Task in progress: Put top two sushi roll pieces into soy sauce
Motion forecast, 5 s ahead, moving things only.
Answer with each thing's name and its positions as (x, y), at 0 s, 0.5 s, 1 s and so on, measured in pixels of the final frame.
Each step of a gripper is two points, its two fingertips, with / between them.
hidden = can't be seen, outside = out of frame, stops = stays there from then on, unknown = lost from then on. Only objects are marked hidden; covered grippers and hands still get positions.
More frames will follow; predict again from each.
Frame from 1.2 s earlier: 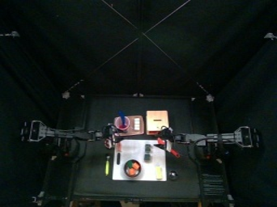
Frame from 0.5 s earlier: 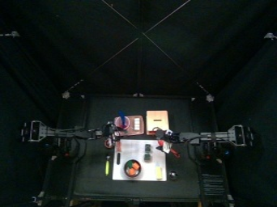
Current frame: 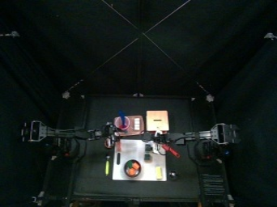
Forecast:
dark green sushi roll piece: (148, 146) (148, 146) (148, 146) (148, 146) hidden hidden hidden (136, 172) stops
right gripper: (150, 150)/(151, 141) (147, 151)/(148, 143) (147, 150)/(148, 143) (146, 150)/(147, 145) (143, 156)/(143, 152) (140, 163)/(140, 159) (137, 170)/(136, 166) (136, 174)/(135, 168) (142, 162)/(141, 156) (145, 156)/(145, 149) (146, 154)/(146, 148)

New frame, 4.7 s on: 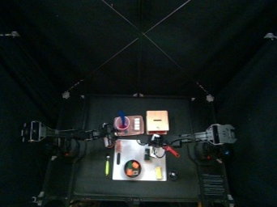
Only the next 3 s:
dark green sushi roll piece: (148, 150) (147, 151) (144, 149) (138, 161) (135, 167) stops
right gripper: (146, 155)/(147, 147) (146, 154)/(146, 149) (141, 150)/(142, 146) (137, 164)/(137, 159) (136, 170)/(135, 164) (139, 164)/(138, 159) (144, 155)/(145, 148)

